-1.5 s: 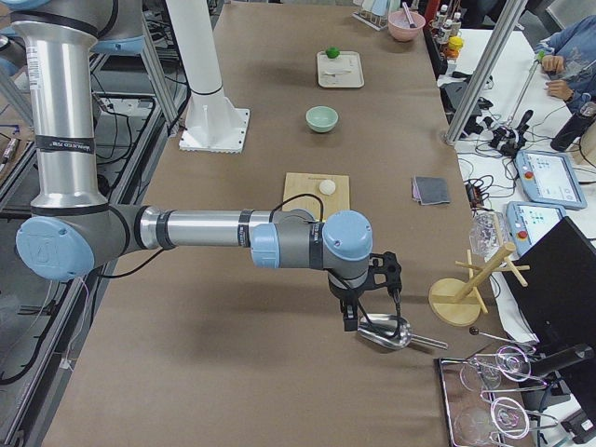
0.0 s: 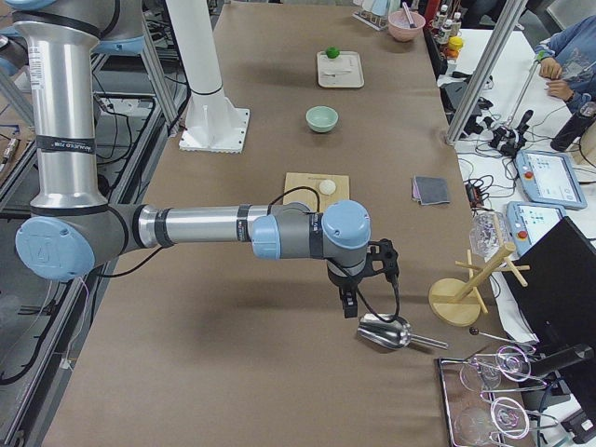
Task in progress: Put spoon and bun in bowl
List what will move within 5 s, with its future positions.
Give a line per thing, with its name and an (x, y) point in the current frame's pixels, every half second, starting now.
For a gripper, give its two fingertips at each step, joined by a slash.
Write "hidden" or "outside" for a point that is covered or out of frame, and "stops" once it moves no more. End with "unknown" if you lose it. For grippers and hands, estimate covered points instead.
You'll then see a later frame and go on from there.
white spoon: (336, 73) (336, 73) (336, 73) (336, 73) (336, 73) (336, 73) (336, 73) (334, 82) (332, 92) (332, 100) (332, 109)
left gripper: (351, 317)/(350, 312) (347, 299)/(347, 294) (344, 281)/(343, 277) (341, 254)/(341, 250) (339, 224)/(339, 220) (336, 195)/(336, 191) (336, 194)/(336, 190) (334, 193)/(334, 189) stops
right gripper: outside outside outside outside outside (341, 73)/(342, 70) (340, 72)/(341, 69) (338, 82)/(338, 79) (335, 94)/(335, 90) (334, 100)/(334, 97) (333, 107)/(333, 103)

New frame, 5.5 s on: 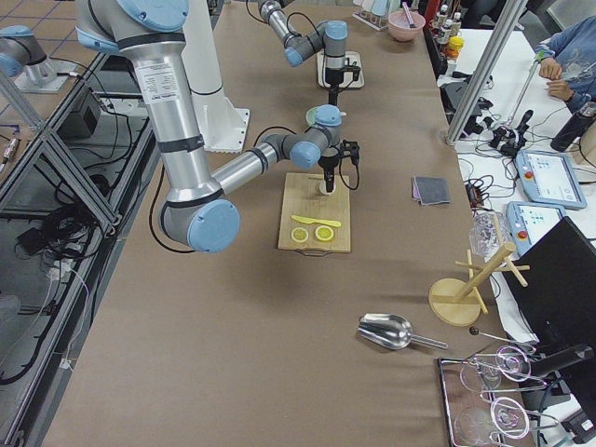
white bun: (327, 186) (328, 170) (329, 154) (325, 135) (320, 118) stops
left gripper: (330, 192)/(330, 187) (330, 174)/(330, 169) (330, 155)/(330, 150) (325, 134)/(325, 130) (321, 117)/(321, 114) (318, 132)/(318, 129) (352, 188)/(352, 184) (372, 257)/(371, 252) (381, 316)/(379, 311) (377, 324)/(375, 319) (373, 332)/(372, 327)
right gripper: (332, 114)/(332, 110) (336, 92)/(336, 89) (340, 72)/(340, 69) (340, 57)/(340, 54) (341, 44)/(341, 41) (342, 43)/(342, 40) (340, 29)/(340, 26) (338, 17)/(338, 15) (335, 9)/(335, 7) outside outside

